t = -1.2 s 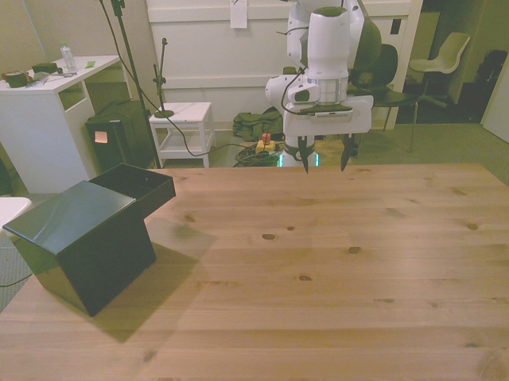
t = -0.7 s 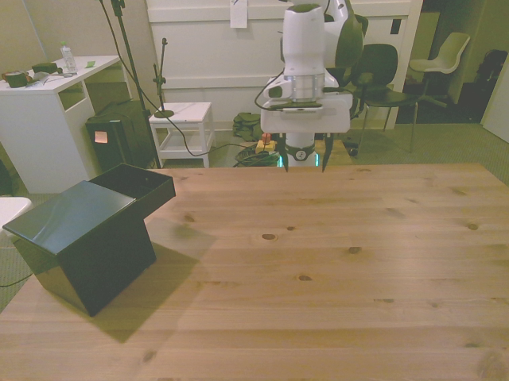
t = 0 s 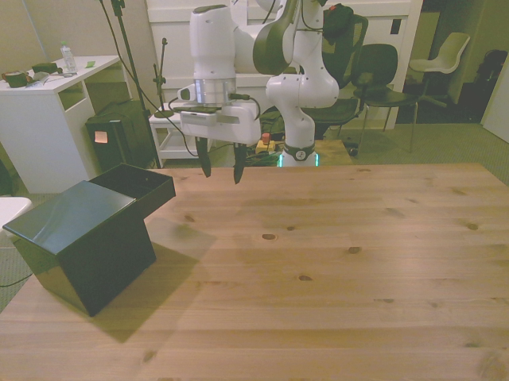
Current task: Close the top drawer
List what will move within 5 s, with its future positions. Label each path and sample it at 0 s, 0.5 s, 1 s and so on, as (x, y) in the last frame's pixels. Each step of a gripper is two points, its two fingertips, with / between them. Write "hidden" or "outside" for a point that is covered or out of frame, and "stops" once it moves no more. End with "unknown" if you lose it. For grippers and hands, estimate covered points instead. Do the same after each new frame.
black plastic drawer: (125, 196) (125, 196) (125, 196) (125, 196) (124, 196) (119, 199) (112, 203) (104, 209) (92, 216) (82, 223) (80, 224)
gripper: (214, 174)/(241, 180) (192, 179)/(218, 186) (182, 178)/(201, 185) (179, 181)/(187, 183) (173, 182)/(173, 182) (164, 179)/(164, 179) (154, 180)/(154, 180) (143, 183)/(143, 183) (134, 189)/(134, 189) (125, 193)/(125, 193) (131, 195)/(131, 195)

